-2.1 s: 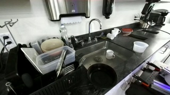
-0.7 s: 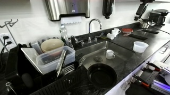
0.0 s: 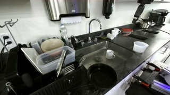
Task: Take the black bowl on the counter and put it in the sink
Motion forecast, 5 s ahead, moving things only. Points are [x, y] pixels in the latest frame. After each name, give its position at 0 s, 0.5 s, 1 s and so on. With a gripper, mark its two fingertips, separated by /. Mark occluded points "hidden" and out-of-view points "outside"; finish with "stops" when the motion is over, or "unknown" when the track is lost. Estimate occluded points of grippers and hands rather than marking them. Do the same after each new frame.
gripper: [135, 21]/[134, 23] [131, 24]/[131, 27] [125, 26]/[125, 31] [124, 27]/[124, 32] [115, 41]/[114, 48] [110, 54]/[110, 63] [106, 59]/[106, 67] [105, 60]/[105, 68] [105, 63]/[105, 71] [105, 65]/[104, 70] [104, 66]/[104, 67]

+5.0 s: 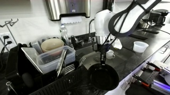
black bowl: [103, 77] [99, 63] [98, 56] [99, 58] [98, 59] [97, 60] [95, 60] [92, 60] [92, 62] [92, 64] [92, 64]
gripper: [104, 66]/[104, 67] [101, 53]/[101, 53] [102, 47]/[102, 47] [103, 50]/[103, 50] [103, 51]/[102, 52] [103, 52]/[102, 52] [101, 54]/[100, 55] [96, 55]/[96, 55] [97, 57]/[96, 57] [98, 58]/[96, 59] [99, 53]/[94, 54]

